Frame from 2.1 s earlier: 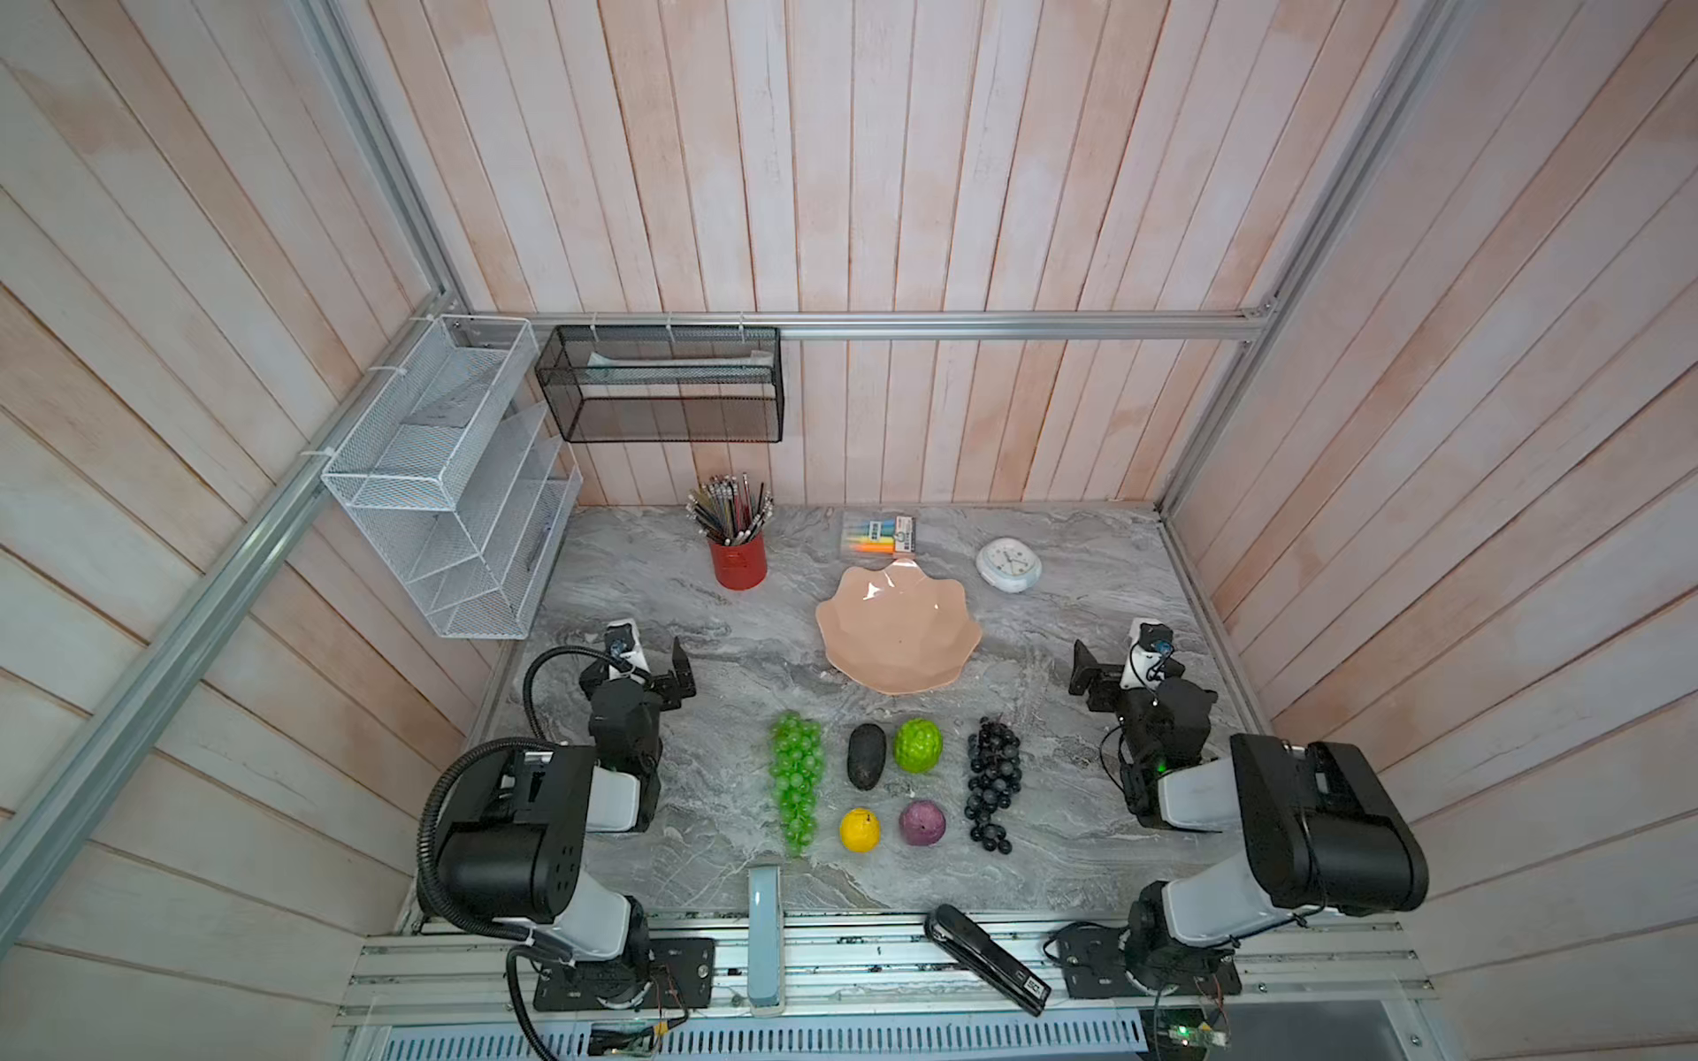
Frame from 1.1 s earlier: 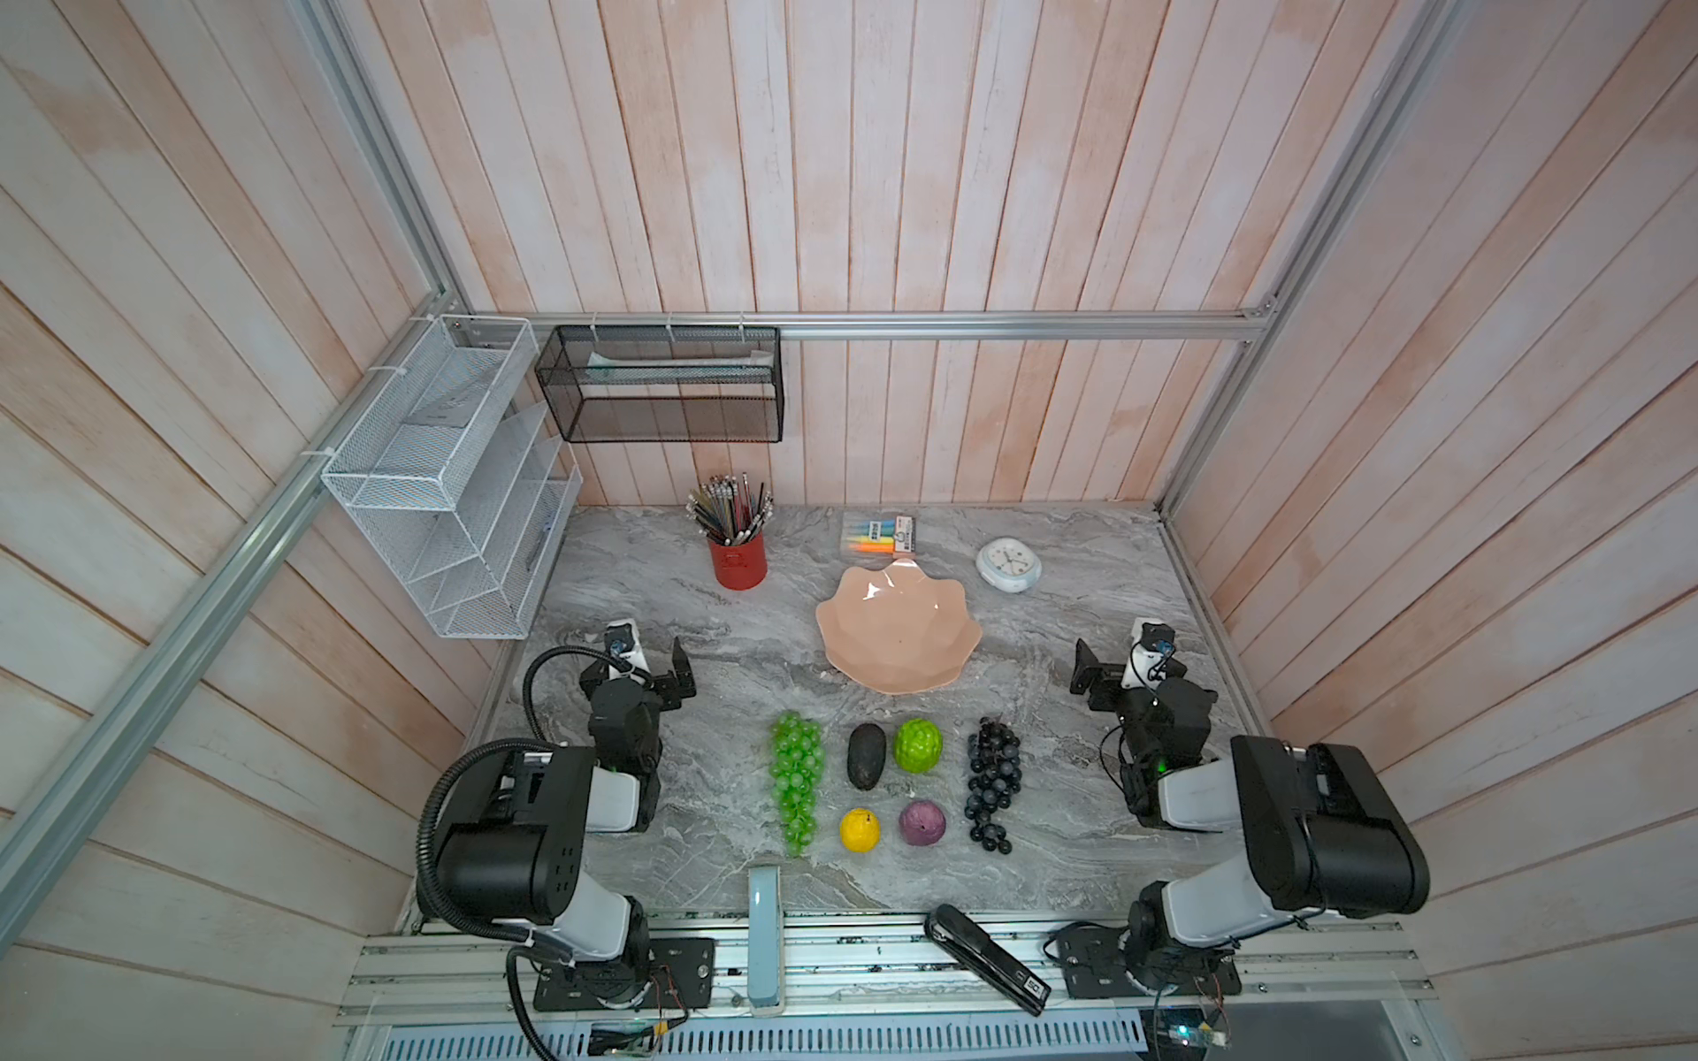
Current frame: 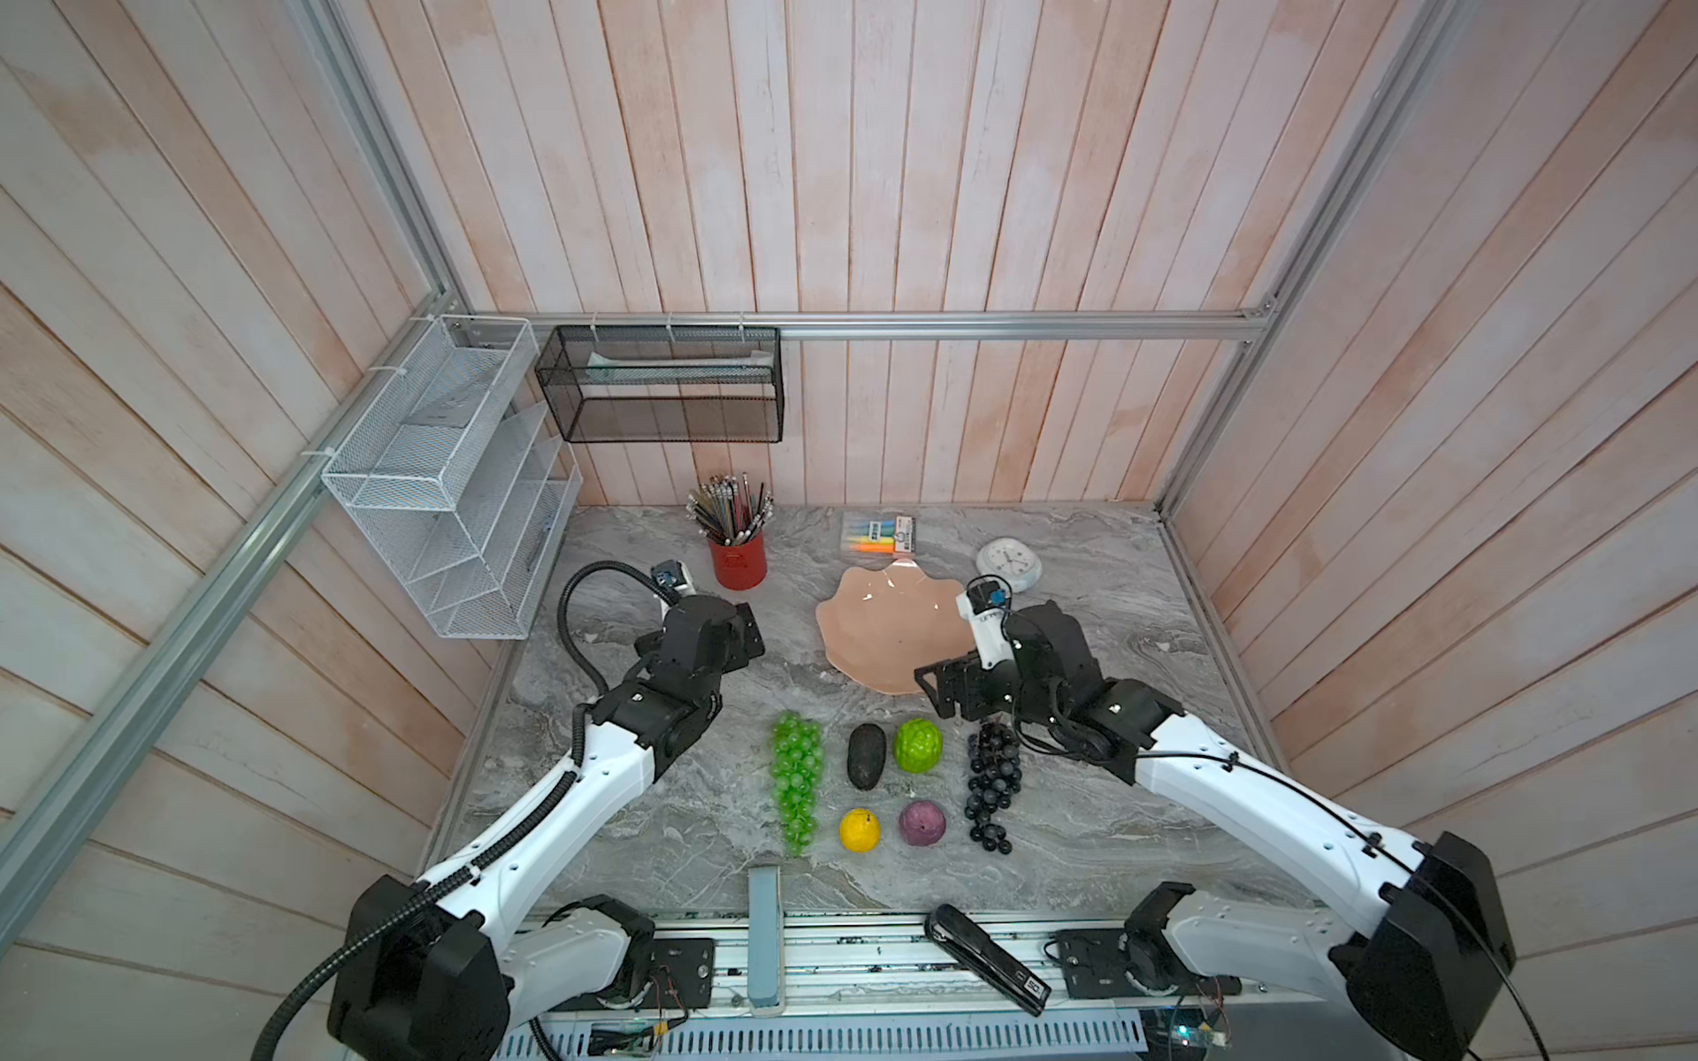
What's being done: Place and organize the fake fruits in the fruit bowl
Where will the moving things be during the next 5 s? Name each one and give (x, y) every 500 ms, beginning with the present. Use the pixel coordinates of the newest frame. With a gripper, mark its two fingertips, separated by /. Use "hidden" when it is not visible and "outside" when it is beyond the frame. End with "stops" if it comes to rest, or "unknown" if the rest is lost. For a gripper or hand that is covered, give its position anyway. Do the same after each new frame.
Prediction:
bumpy round green fruit: (918, 745) (918, 745) hidden hidden hidden hidden hidden hidden (907, 618) stops
robot's left gripper: (674, 632)/(741, 611) (679, 667)/(743, 643) (674, 662)/(738, 637) (668, 664)/(733, 638) (659, 668)/(724, 641) (657, 677)/(721, 649) (654, 677)/(718, 647) (654, 677)/(719, 648) (681, 683)/(746, 662) (774, 684)/(836, 682) (838, 716)/(886, 722)
robot's right gripper: (918, 673)/(968, 658) (894, 739)/(946, 718) (894, 748)/(940, 729) (892, 746)/(930, 728) (908, 679)/(948, 665) (890, 601)/(926, 589) (887, 623)/(920, 610) (877, 626)/(919, 607) (880, 595)/(927, 572) (903, 603)/(951, 582) (941, 612)/(988, 600)

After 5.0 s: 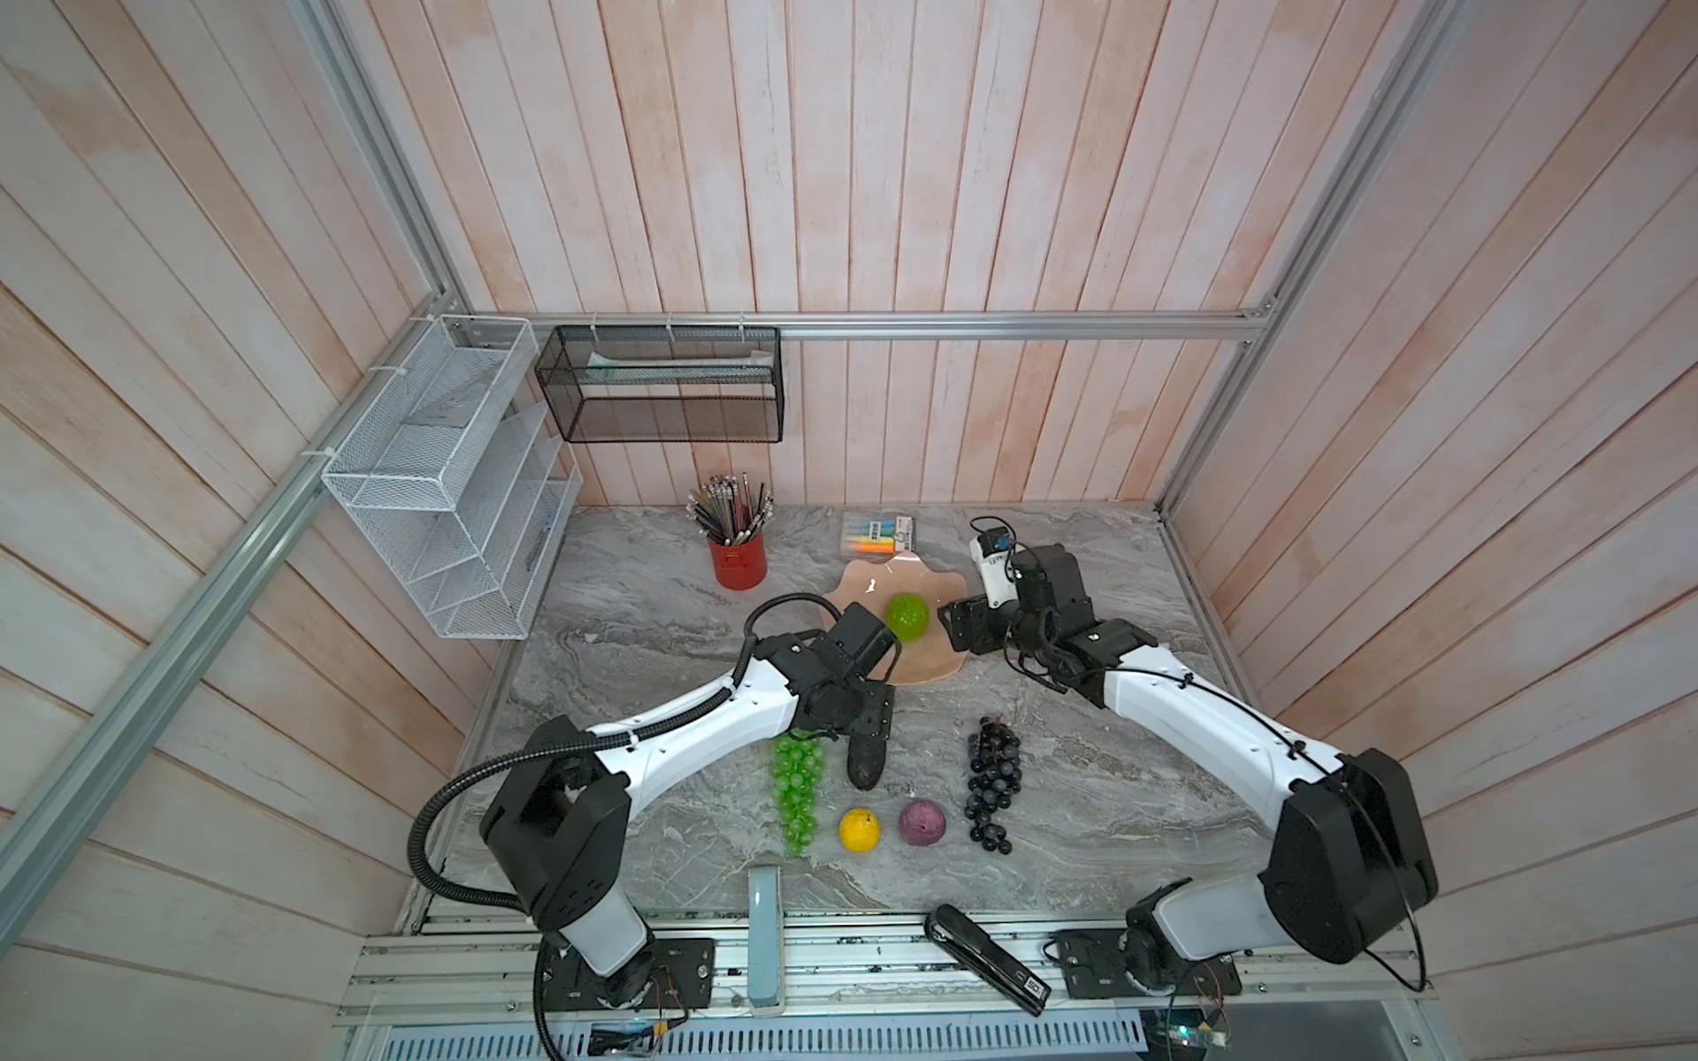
dark avocado: (865, 756) (865, 756) (865, 756) (865, 738) (833, 664) (837, 601) (856, 597) (866, 608) (873, 613) stops
robot's left gripper: (837, 714)/(886, 719) (846, 738)/(895, 745) (853, 754)/(885, 760) (855, 734)/(888, 739) (808, 670)/(842, 670) (826, 592)/(857, 592) (845, 600)/(874, 601) (855, 610)/(883, 610) (855, 608)/(891, 606) (839, 589)/(878, 587) (801, 670)/(846, 670)
robot's right gripper: (940, 612)/(988, 599) (941, 619)/(988, 608) (945, 621)/(991, 610) (948, 622)/(992, 613) (932, 602)/(972, 596) (935, 607)/(976, 599) (948, 636)/(990, 627) (950, 647)/(991, 637) (953, 646)/(995, 636) (949, 627)/(991, 616) (902, 656)/(941, 639)

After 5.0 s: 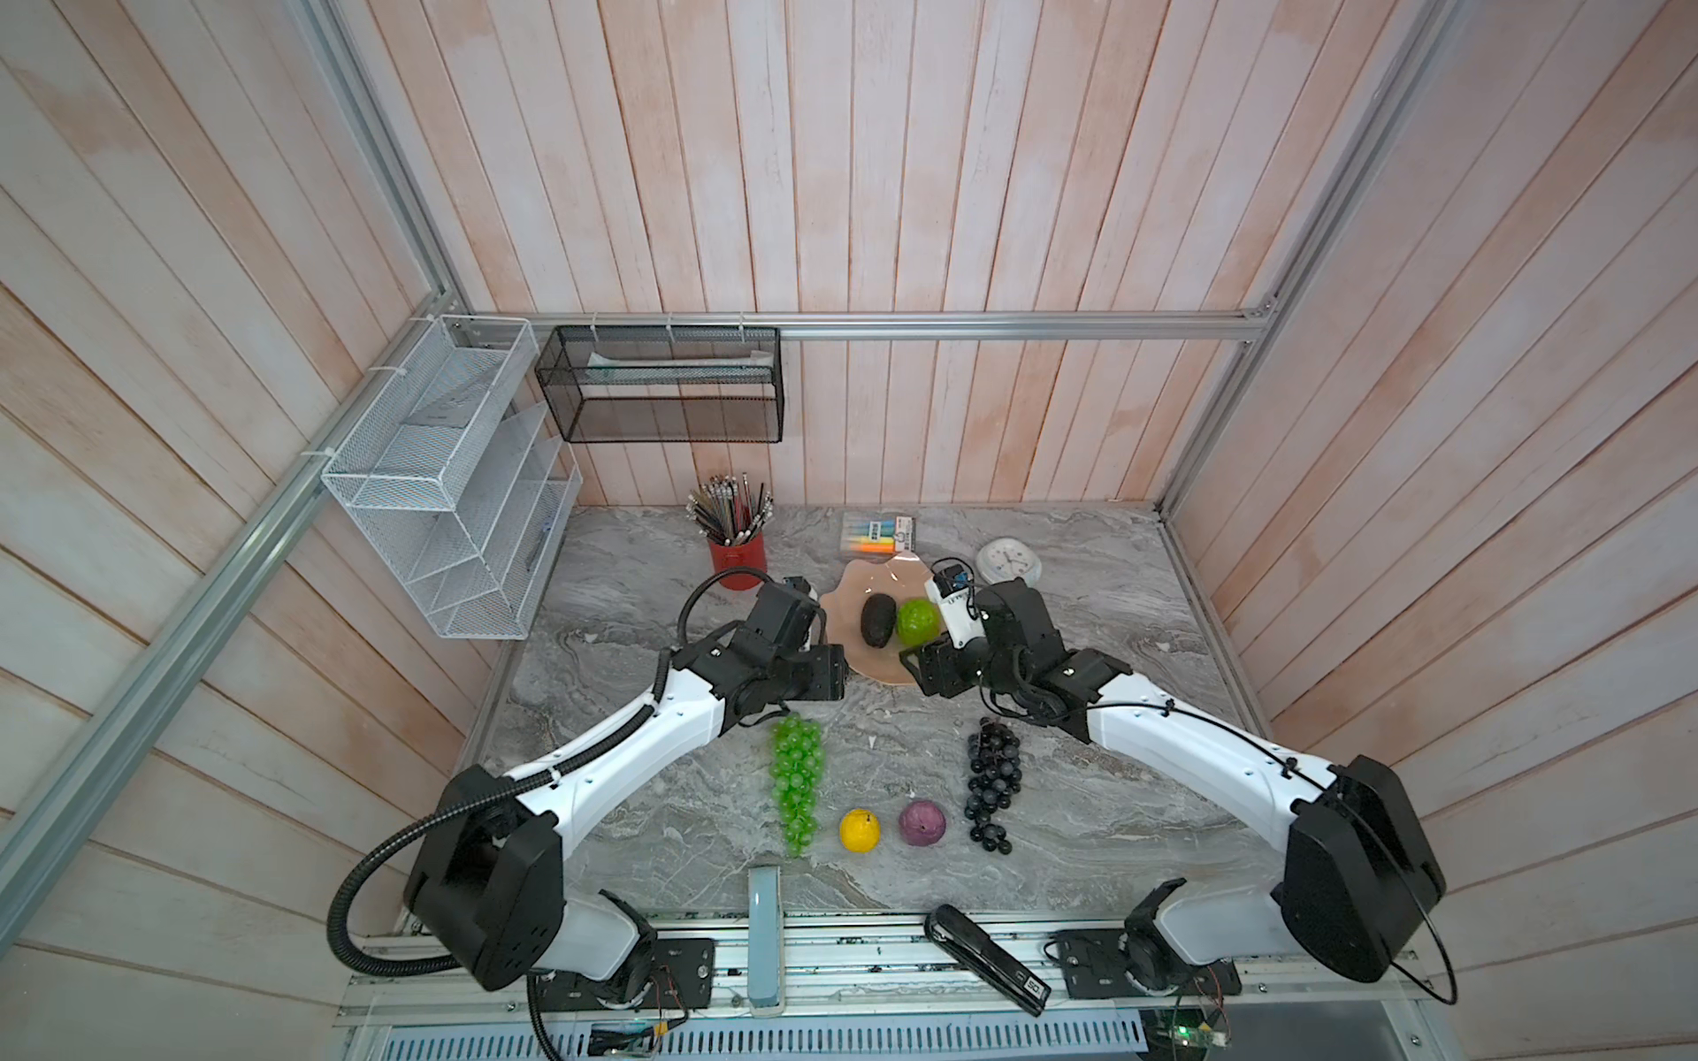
round purple fruit: (921, 822) (921, 822) hidden hidden hidden hidden hidden hidden hidden (899, 647) (899, 647)
robot's left gripper: (801, 670)/(846, 670) (776, 677)/(824, 674) (761, 678)/(808, 669) (762, 680)/(809, 671) (759, 681)/(806, 672) (746, 676)/(794, 666) (735, 681)/(784, 672) (735, 682)/(784, 673) (738, 688)/(793, 680) (802, 731)/(857, 739) (845, 815)/(897, 840)
robot's right gripper: (902, 656)/(941, 639) (905, 789)/(946, 763) (899, 832)/(940, 800) (904, 831)/(937, 804) (907, 772)/(935, 756) (909, 630)/(937, 622) (892, 646)/(918, 638) (893, 654)/(920, 645) (891, 652)/(928, 639) (903, 608)/(944, 593) (913, 621)/(954, 609)

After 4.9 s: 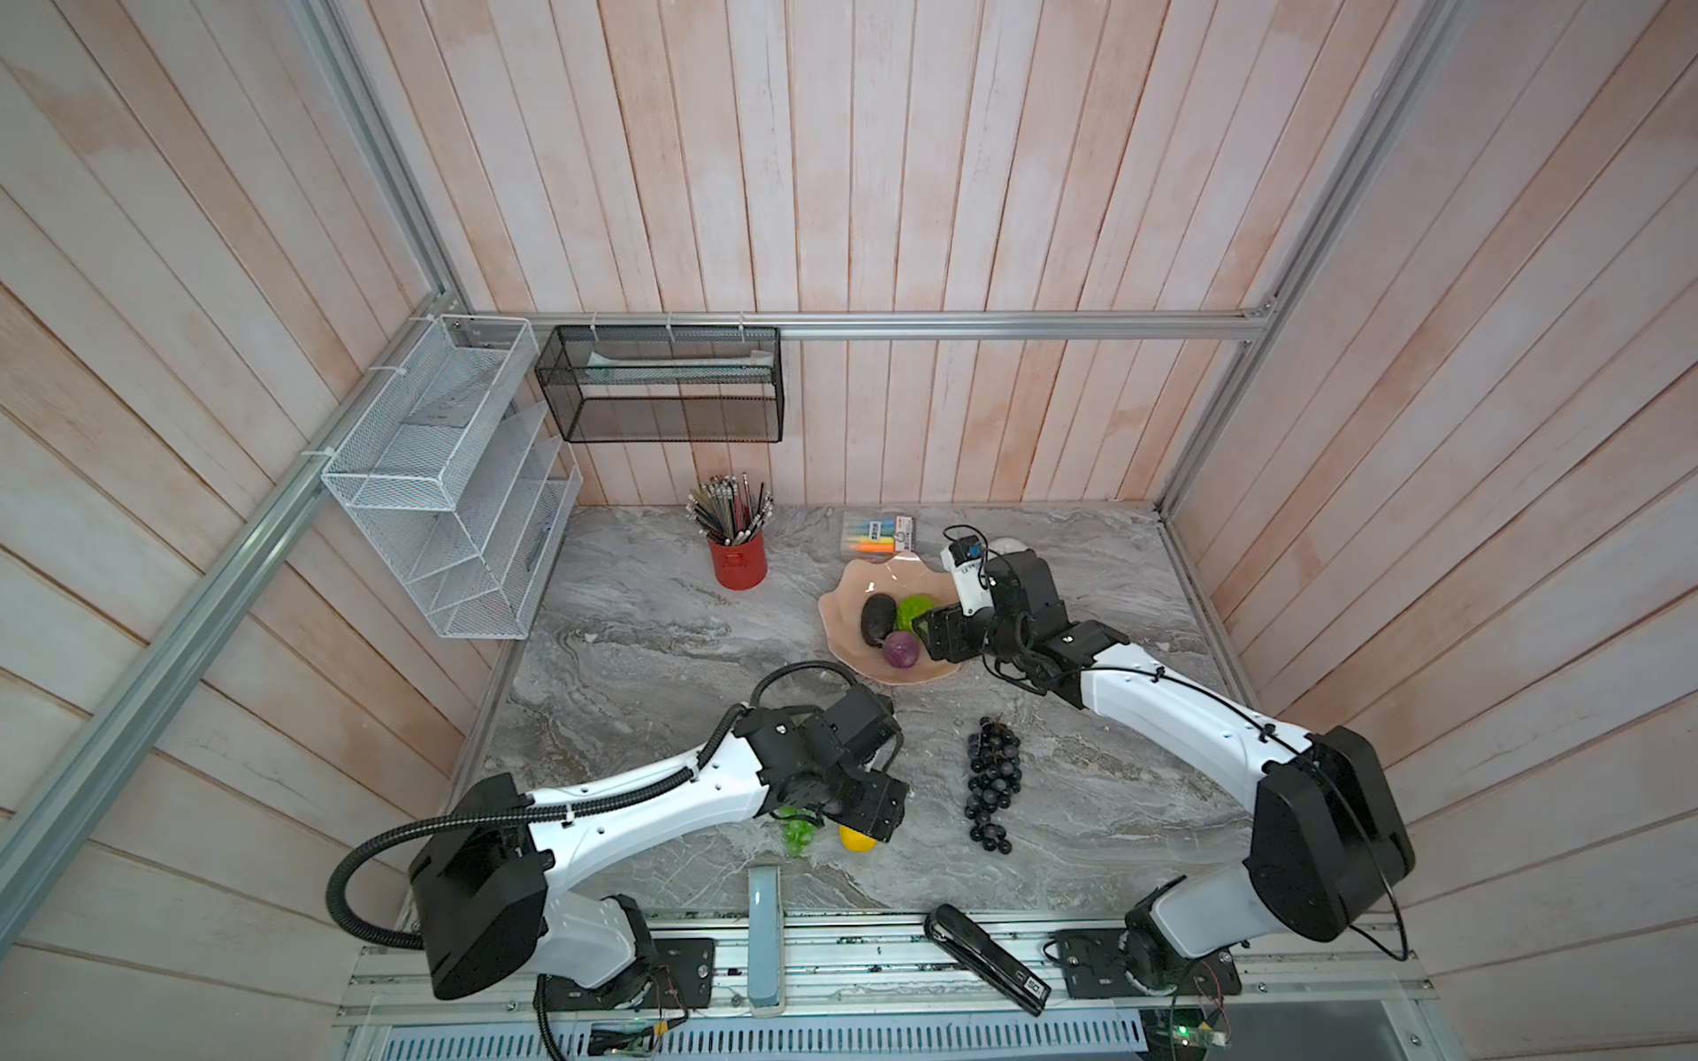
yellow lemon: (860, 830) hidden hidden hidden hidden hidden hidden (868, 647) stops
robot's left gripper: (846, 796)/(900, 819) (835, 821)/(883, 846) (848, 825)/(878, 841) (855, 787)/(885, 797) (810, 671)/(839, 669) (835, 629)/(861, 628) (850, 636)/(875, 635) (860, 650)/(887, 650) (855, 643)/(894, 643) (841, 619)/(883, 620) (793, 663)/(837, 663)
robot's right gripper: (913, 623)/(955, 611) (914, 627)/(955, 615) (917, 629)/(958, 617) (921, 626)/(961, 614) (925, 612)/(965, 600) (933, 627)/(973, 617) (938, 636)/(978, 626) (939, 636)/(979, 626) (939, 635)/(979, 624) (936, 618)/(976, 607) (950, 637)/(988, 627)

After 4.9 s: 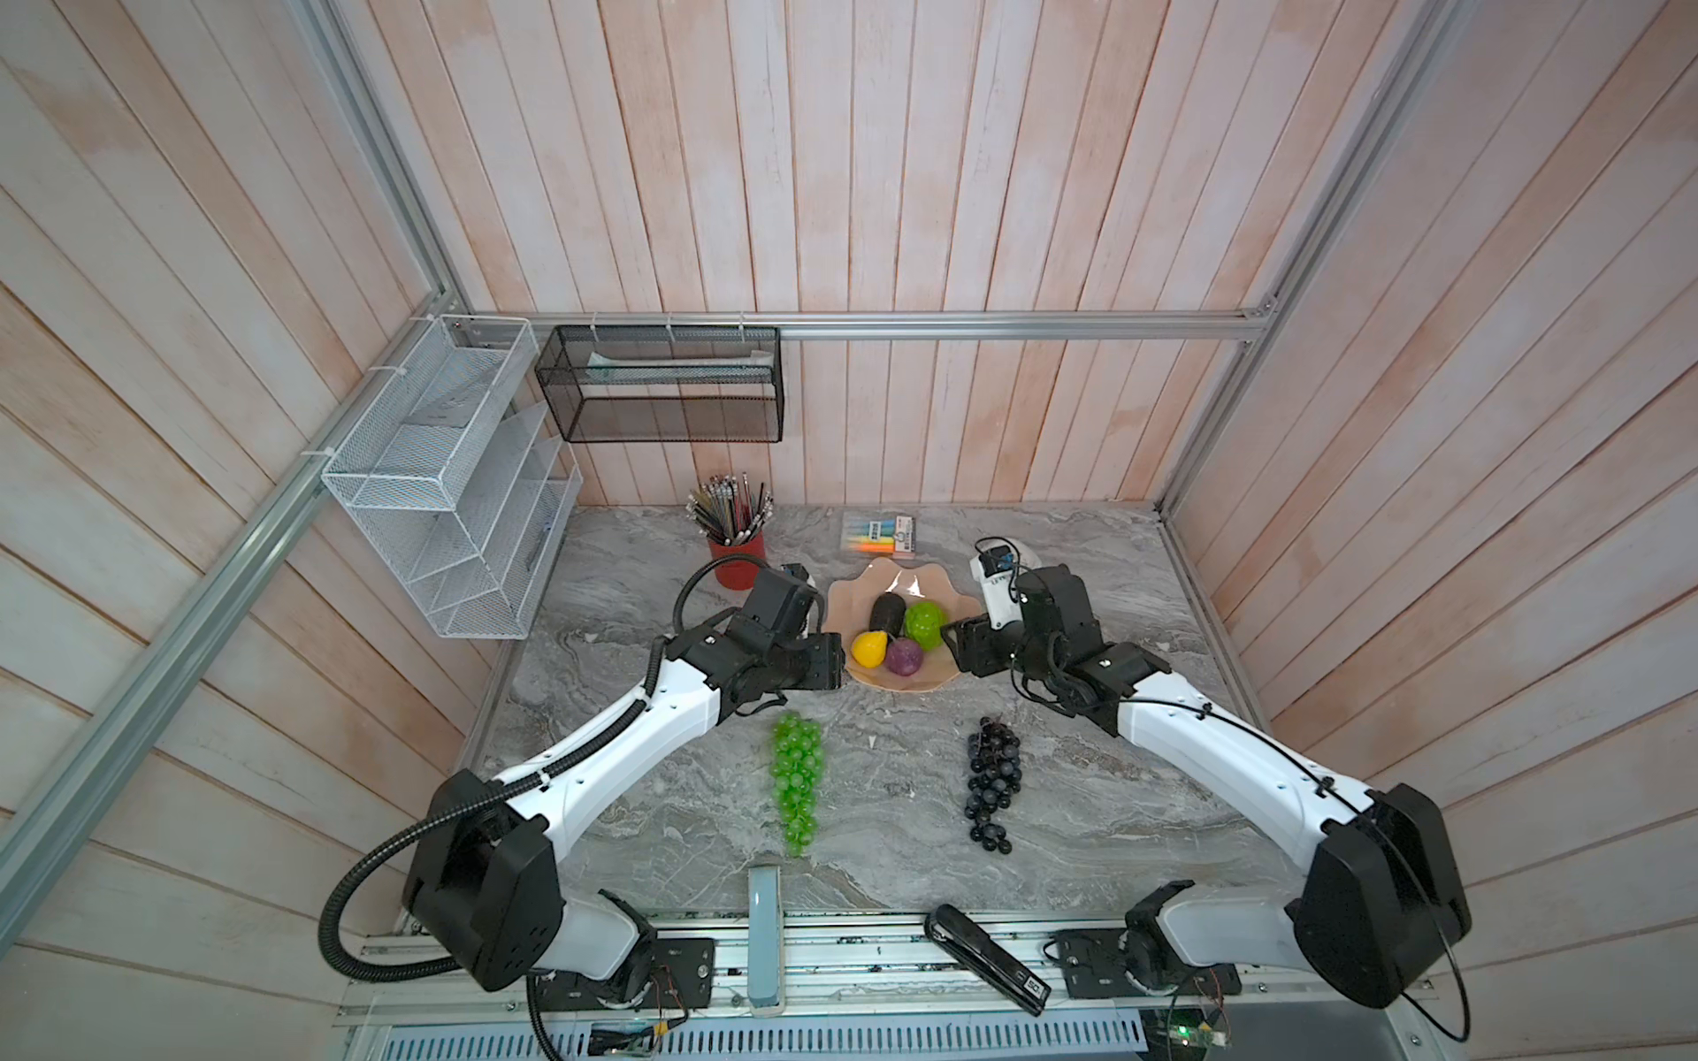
robot's left gripper: (799, 659)/(842, 659) (779, 685)/(822, 683) stops
robot's right gripper: (942, 631)/(981, 620) (976, 690)/(1014, 684) (970, 725)/(1011, 717) (977, 727)/(1010, 720) (982, 719)/(1002, 715) (987, 718)/(996, 716) (995, 716)/(997, 715) (981, 708)/(1001, 704) (974, 723)/(993, 719) (989, 723)/(1008, 719) (995, 722)/(1010, 718)

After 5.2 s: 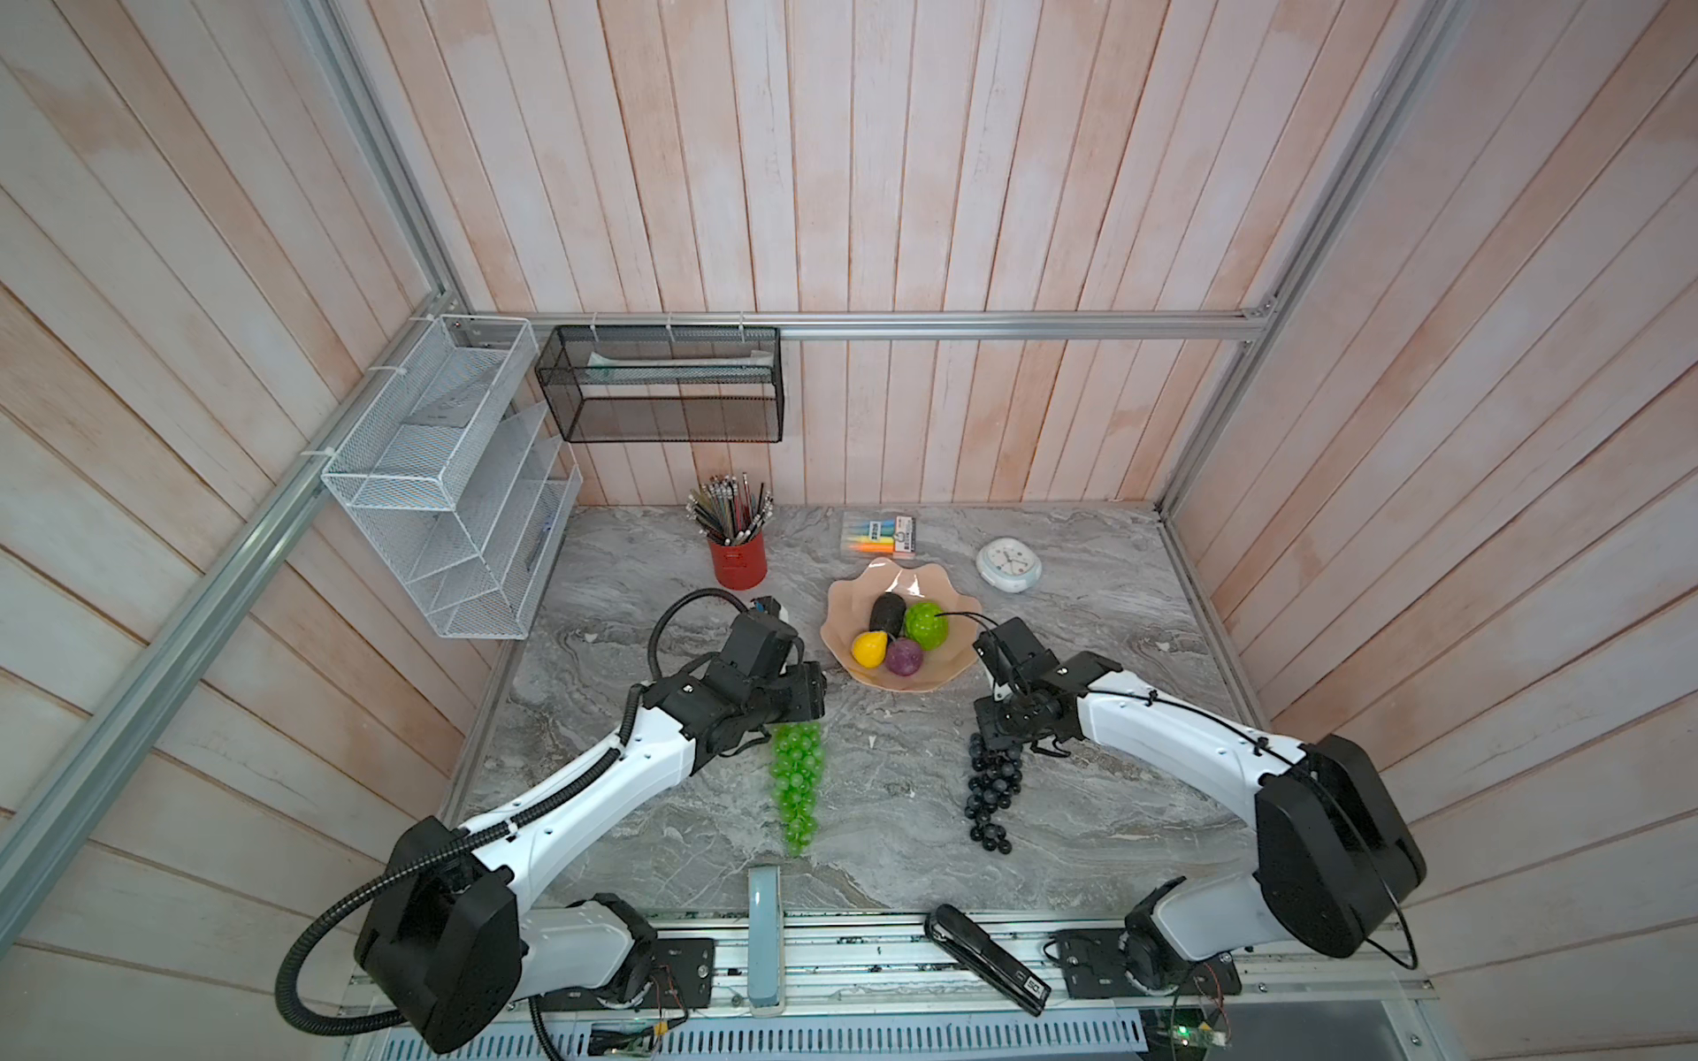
bunch of black grapes: (992, 780) (992, 780) (992, 779) (984, 735) (961, 659) (926, 640) (902, 639) (915, 653) stops
robot's right gripper: (995, 727)/(1007, 723) (997, 726)/(999, 725) (1002, 716)/(1004, 716) (998, 680)/(999, 680) (985, 600)/(987, 600) (929, 596)/(930, 596) (907, 595)/(908, 595) (930, 611)/(932, 611) (953, 597)/(955, 597) stops

